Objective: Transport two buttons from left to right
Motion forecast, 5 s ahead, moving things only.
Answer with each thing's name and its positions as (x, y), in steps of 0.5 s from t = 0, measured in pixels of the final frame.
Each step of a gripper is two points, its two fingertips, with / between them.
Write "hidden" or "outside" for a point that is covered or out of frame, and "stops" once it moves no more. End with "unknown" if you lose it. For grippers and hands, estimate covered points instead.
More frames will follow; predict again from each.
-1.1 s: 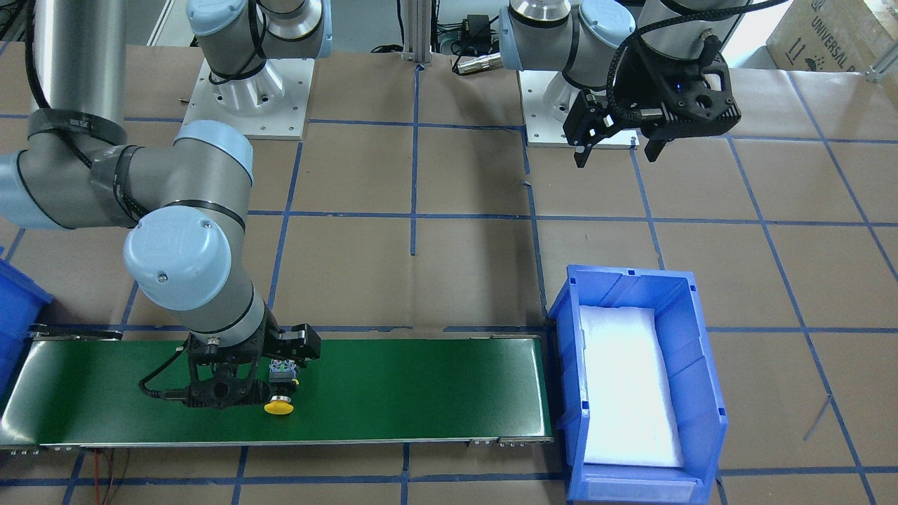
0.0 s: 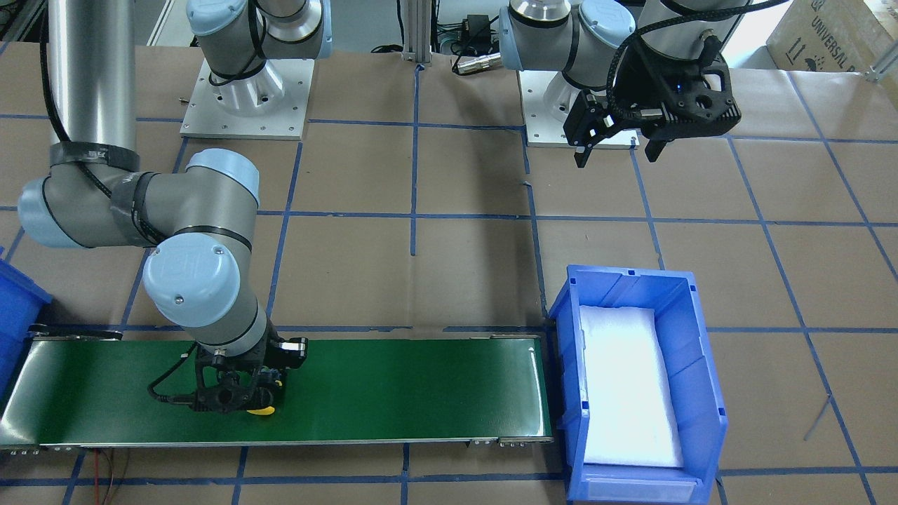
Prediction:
robot's right gripper: (279, 367)/(252, 368) (145, 322)/(114, 321) outside outside outside outside outside outside outside outside outside

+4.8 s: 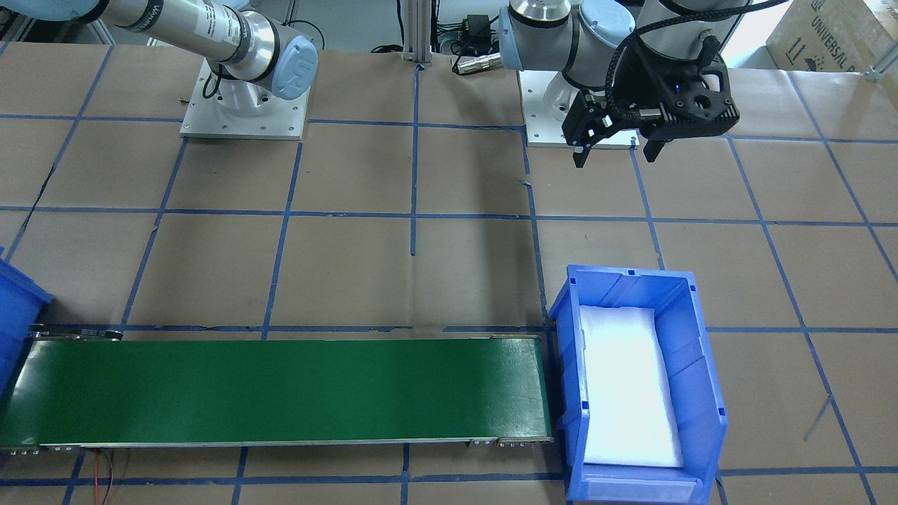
robot's right gripper: outside outside outside outside outside outside (75, 213)/outside (185, 203)/(98, 221) (219, 201)/(135, 216) (247, 195)/(166, 209) (249, 195)/(167, 206)

